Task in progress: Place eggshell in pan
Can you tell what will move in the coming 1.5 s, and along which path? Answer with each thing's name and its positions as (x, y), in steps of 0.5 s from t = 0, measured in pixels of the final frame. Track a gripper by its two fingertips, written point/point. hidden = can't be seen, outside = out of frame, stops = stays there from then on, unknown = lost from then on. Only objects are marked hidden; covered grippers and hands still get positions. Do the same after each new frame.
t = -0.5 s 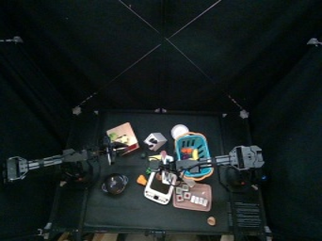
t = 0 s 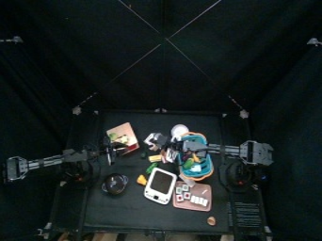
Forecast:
robot's right gripper: (164, 148)/(166, 144) (175, 130)/(177, 127) (178, 129)/(181, 125) (178, 130)/(183, 125)

